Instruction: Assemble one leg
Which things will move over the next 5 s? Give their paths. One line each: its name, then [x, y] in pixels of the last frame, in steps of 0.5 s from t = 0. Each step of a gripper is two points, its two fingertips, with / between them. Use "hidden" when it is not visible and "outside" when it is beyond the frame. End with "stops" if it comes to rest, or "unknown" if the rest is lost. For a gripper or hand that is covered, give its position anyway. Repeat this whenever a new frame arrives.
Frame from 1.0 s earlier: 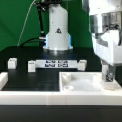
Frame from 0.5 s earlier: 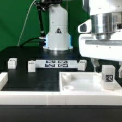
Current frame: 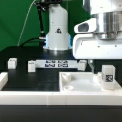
gripper: [98, 73]/[121, 74] [100, 74]/[119, 73] [104, 74]/[114, 74] [105, 74]/[113, 75] [107, 73]/[111, 76] [107, 72]/[112, 77] [102, 73]/[119, 76] [99, 72]/outside [99, 73]/[117, 74] [103, 73]/[113, 74] [103, 73]/[112, 75]

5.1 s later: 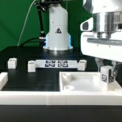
white table leg with tags: [108, 78] [107, 78] [108, 78] [108, 78] [108, 78] [108, 78] [104, 78] [107, 78] [108, 78] stops
white square tabletop: [88, 83] [88, 83] [88, 83] [88, 83] [88, 83] [88, 83] [86, 82] [88, 83] stops
gripper: [104, 73]/[112, 75] [105, 73]/[108, 75] [105, 72]/[109, 76] [100, 71]/[117, 76] [100, 72]/outside [93, 74]/[116, 74] [100, 74]/[110, 74] [102, 73]/[112, 74] [105, 72]/[110, 75] [107, 72]/[108, 75] [104, 71]/[111, 77]

